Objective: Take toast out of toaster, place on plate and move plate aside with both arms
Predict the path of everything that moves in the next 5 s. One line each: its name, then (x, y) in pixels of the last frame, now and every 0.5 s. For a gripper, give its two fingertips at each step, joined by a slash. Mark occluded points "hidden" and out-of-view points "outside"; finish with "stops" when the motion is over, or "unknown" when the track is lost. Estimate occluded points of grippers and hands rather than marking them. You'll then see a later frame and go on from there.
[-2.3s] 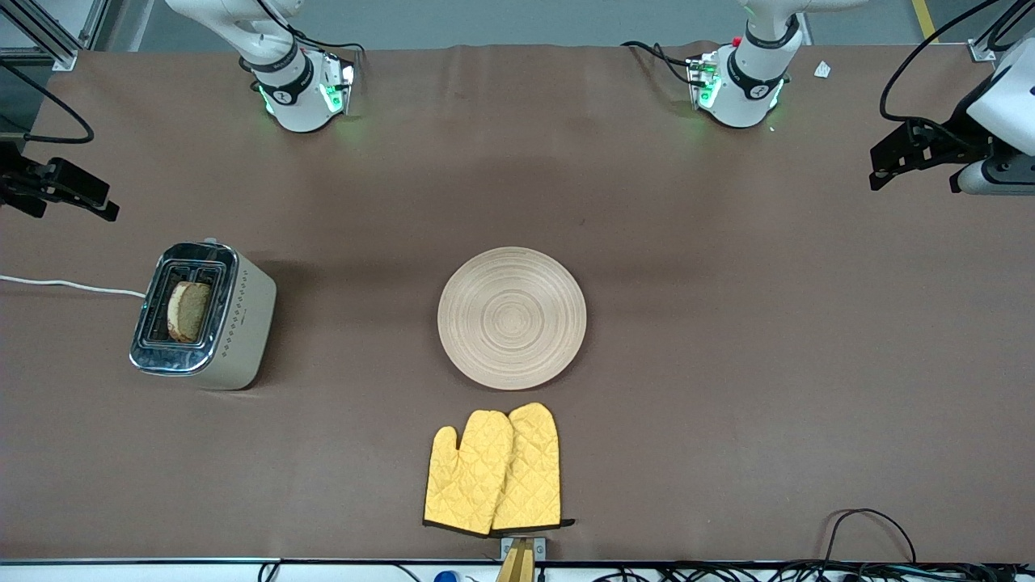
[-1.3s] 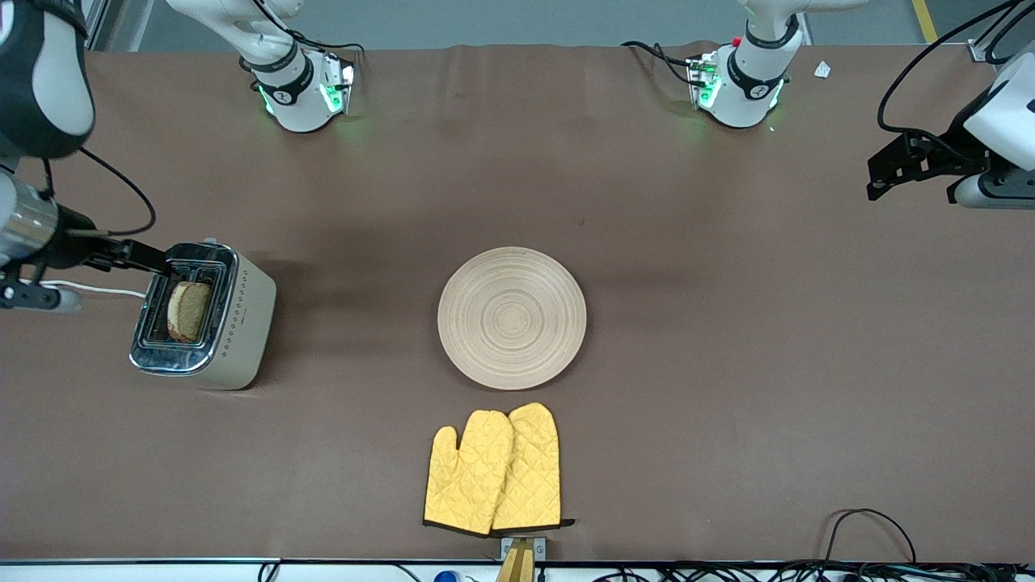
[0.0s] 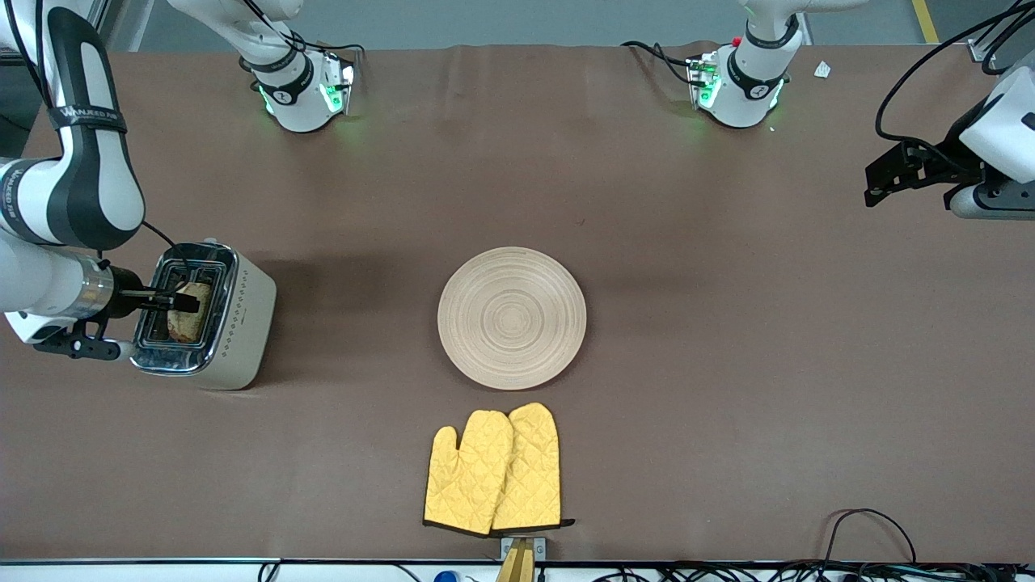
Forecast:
slice of toast: (192, 314) (192, 314) (192, 314) (190, 311) (183, 305) (215, 300) (329, 307) (407, 313) (466, 295) (491, 294) (504, 303)
robot's right gripper: (154, 300)/(193, 305) (164, 303)/(189, 307) (170, 306)/(182, 308) (169, 310)/(172, 310) (145, 298)/(149, 298) (185, 288)/(188, 288) (317, 291)/(321, 292) (384, 308)/(387, 308) (437, 289)/(440, 290) (489, 279)/(491, 279) (501, 298)/(503, 299)

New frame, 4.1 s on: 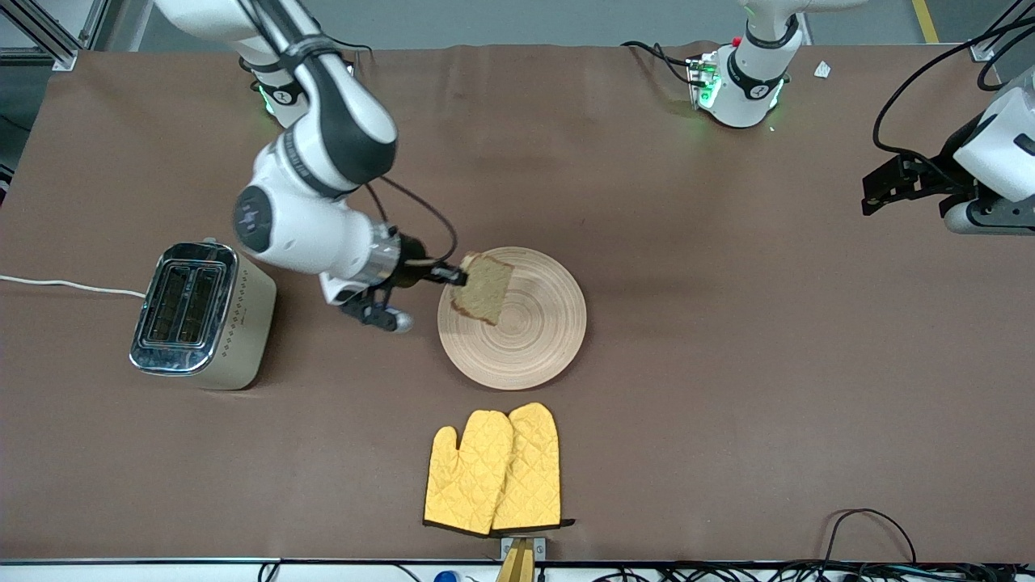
slice of toast: (482, 288) (495, 296) (508, 305) (520, 313) (506, 317) (493, 317) (484, 319) stops
robot's left gripper: (867, 209)/(939, 212) (862, 213)/(932, 216) (864, 215)/(934, 217) (865, 217)/(935, 219) (866, 217)/(936, 219) (867, 217)/(936, 219) (867, 217)/(936, 219) (864, 216)/(934, 219) (861, 216)/(931, 219) (846, 225)/(915, 230) (732, 244)/(796, 240)
robot's right gripper: (463, 278)/(465, 279) (488, 289)/(490, 289) (503, 299)/(505, 300) (503, 305)/(505, 305) (478, 311)/(480, 311) (461, 312)/(463, 312) (450, 312)/(462, 313) (437, 308)/(472, 310) (427, 309)/(462, 310) (331, 294)/(370, 291) (221, 214)/(277, 214)

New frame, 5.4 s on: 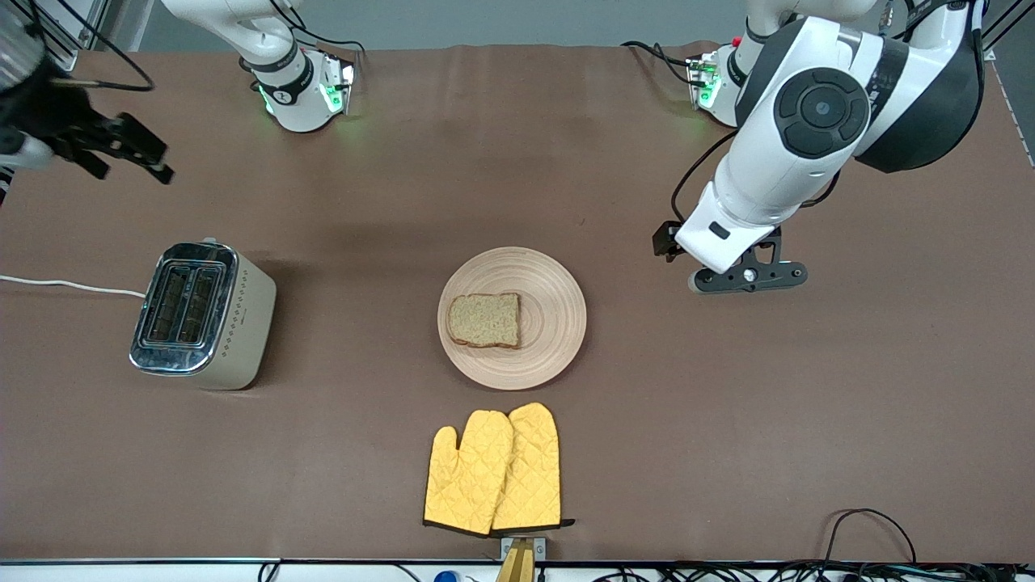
slice of toast: (484, 320) (484, 320) (484, 320) (484, 320) (484, 320) (484, 320) (484, 320) (484, 320) (482, 319) (497, 307) (557, 294)
round wooden plate: (511, 318) (511, 318) (511, 318) (511, 318) (511, 318) (511, 318) (511, 318) (511, 318) (511, 317) (526, 307) (589, 294)
robot's left gripper: (670, 255)/(731, 251) (665, 257)/(726, 253) (596, 290)/(647, 287) (579, 300)/(621, 302) (589, 310)/(620, 317) (578, 314)/(598, 322) (574, 317)/(589, 324) (569, 317)/(579, 322) (572, 318)/(574, 319) (587, 310)/(588, 311) (647, 308)/(647, 309)
robot's right gripper: (110, 175)/(170, 180) (43, 186)/(108, 193) (2, 199)/(74, 207) outside/(62, 209) outside/(63, 209) outside/(65, 204) outside/(61, 203) outside/(72, 197) stops

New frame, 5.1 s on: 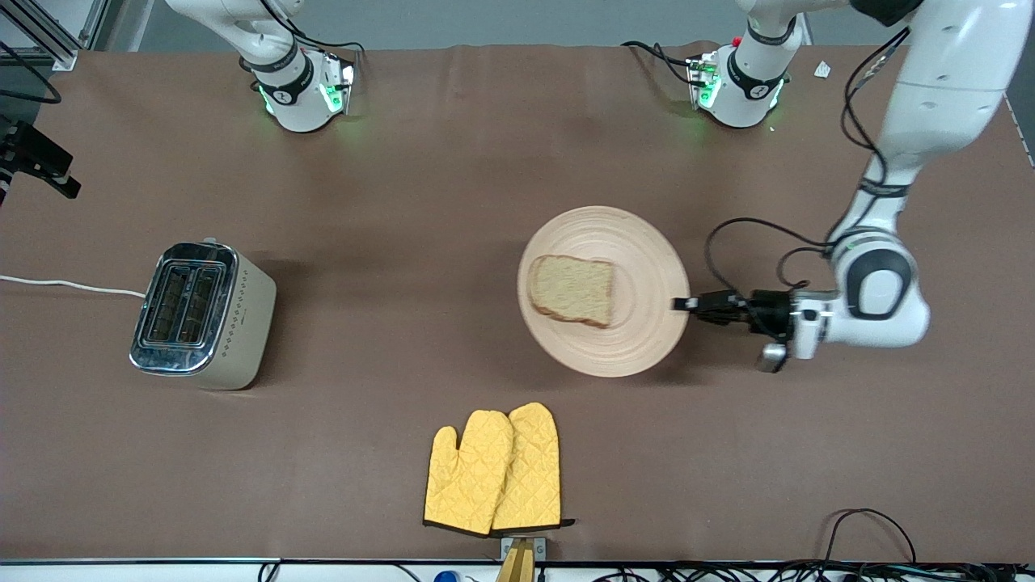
slice of toast: (571, 291) (650, 290) (729, 289) (744, 304) (748, 313) stops
round wooden plate: (603, 291) (681, 289) (760, 286) (774, 302) (776, 311) stops
robot's left gripper: (671, 305)/(671, 306) (801, 294)/(801, 295) (831, 293)/(831, 294) (833, 303)/(833, 304) (846, 317)/(846, 318) (837, 316)/(837, 319) (883, 309)/(885, 313) (874, 288)/(905, 284) (848, 261)/(902, 253) (885, 214)/(959, 211) (876, 161)/(950, 158)

